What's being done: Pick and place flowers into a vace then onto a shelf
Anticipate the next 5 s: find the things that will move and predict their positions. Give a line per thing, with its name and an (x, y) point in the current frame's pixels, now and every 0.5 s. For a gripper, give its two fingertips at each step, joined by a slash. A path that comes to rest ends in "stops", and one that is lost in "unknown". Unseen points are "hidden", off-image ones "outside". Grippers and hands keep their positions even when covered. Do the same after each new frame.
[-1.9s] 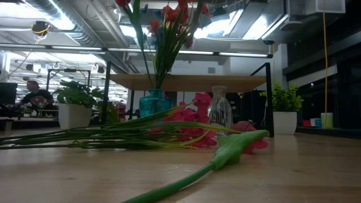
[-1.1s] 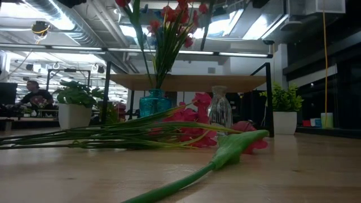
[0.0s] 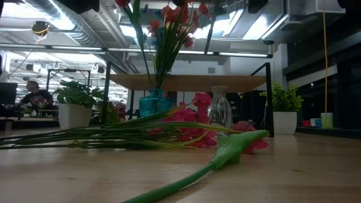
purple flower bunch: (212, 24) (216, 21) (239, 20) (243, 25) (238, 26) (233, 27) (230, 28) (229, 31) (227, 37) (223, 41) (222, 44)
clear glass vase: (220, 112) (220, 112) (220, 112) (220, 112) (221, 112) (222, 112) (223, 112) (225, 112) (235, 112) (240, 113) (241, 113)
wooden shelf with black frame: (188, 88) (188, 88) (188, 88) (188, 88) (188, 88) (188, 88) (188, 88) (189, 88) (194, 88) stops
robot's right gripper: outside outside outside (245, 6)/(245, 6) (232, 29)/(232, 29) (229, 40)/(229, 40) (225, 52)/(225, 52) (227, 58)/(227, 58) (230, 69)/(230, 69) (230, 67)/(230, 69) (238, 54)/(237, 57)

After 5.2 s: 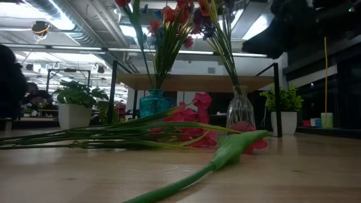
pink-red flower bunch: (141, 131) (141, 131) (141, 131) (141, 131) (141, 131) (141, 131) (141, 131) (140, 131) (132, 117) (127, 52) (127, 8)
red tulip with green stem: (215, 161) (215, 161) (215, 161) (215, 161) (215, 161) (215, 161) (215, 161) (215, 161) (215, 160) (208, 157) (217, 162)
robot's left gripper: outside outside (101, 26)/(101, 25) (89, 64)/(88, 62) (83, 88)/(82, 81) (44, 133)/(39, 136) (48, 139)/(46, 143) (20, 160)/(17, 166) outside (42, 60)/(42, 60) (73, 27)/(73, 26)
robot's right gripper: (244, 45)/(243, 50) (266, 21)/(266, 22) (272, 26)/(271, 27) (272, 29)/(271, 29) (273, 37)/(272, 38) stops

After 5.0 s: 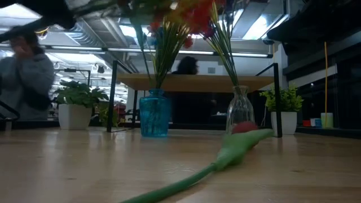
pink-red flower bunch: (127, 8) (62, 23) (190, 12) (211, 23) (221, 27) (223, 29) (227, 32) (227, 32) (228, 32) (231, 32) (245, 27)
robot's left gripper: (73, 27)/(73, 26) outside outside outside outside outside outside outside outside outside outside
robot's right gripper: (272, 35)/(271, 36) (291, 42)/(289, 43) outside outside outside outside outside outside outside outside outside

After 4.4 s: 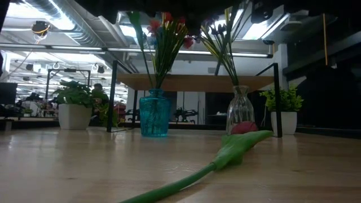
purple flower bunch: (225, 49) (225, 50) (225, 51) (225, 52) (225, 52) (225, 53) (226, 55) stops
pink-red flower bunch: (228, 33) (242, 28) (256, 24) (253, 24) (251, 24) (253, 27) (255, 31) (255, 36) (254, 39) (251, 39) (248, 39)
robot's right gripper: outside outside outside (249, 19)/(249, 19) (247, 28)/(247, 28) (245, 36)/(245, 36) (248, 48)/(248, 48) (248, 51)/(248, 53) (248, 49)/(248, 55) (239, 54)/(241, 58) (240, 57)/(241, 61)

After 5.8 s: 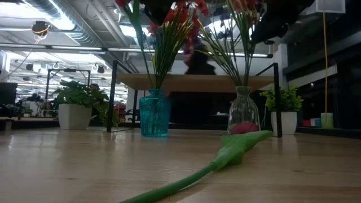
red tulip with green stem: (217, 162) (217, 162) (217, 162) (217, 162) (217, 162) (217, 162) (217, 162) (217, 162) (202, 160) (181, 155) (180, 131)
robot's left gripper: outside outside outside (190, 33)/(191, 24) (174, 49)/(176, 38) (185, 56)/(192, 46) (208, 83)/(221, 74) (207, 144)/(224, 142) (185, 185)/(198, 192) (150, 187)/(150, 187) (119, 135)/(119, 135)
robot's right gripper: (253, 39)/(253, 44) (255, 50)/(254, 55) (269, 42)/(268, 48) (272, 25)/(271, 26) (270, 26)/(270, 27) (267, 19)/(267, 19) (269, 22)/(268, 23) (267, 33)/(266, 34) stops

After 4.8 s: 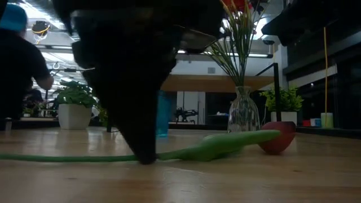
red tulip with green stem: (183, 151) (175, 101) (166, 51) (164, 29) (176, 46) (179, 41) (186, 41) (189, 40) stops
robot's left gripper: (136, 170)/(136, 170) (121, 100)/(121, 100) (138, 57)/(138, 56) (170, 29)/(170, 28) (195, 13)/(195, 13) outside (202, 3)/(202, 3) outside (206, 5)/(206, 5) outside outside
robot's right gripper: (266, 31)/(265, 32) (267, 31)/(265, 32) (273, 26)/(272, 27) (273, 26)/(272, 27) (240, 8)/(239, 9) outside outside outside/(208, 5) outside outside outside

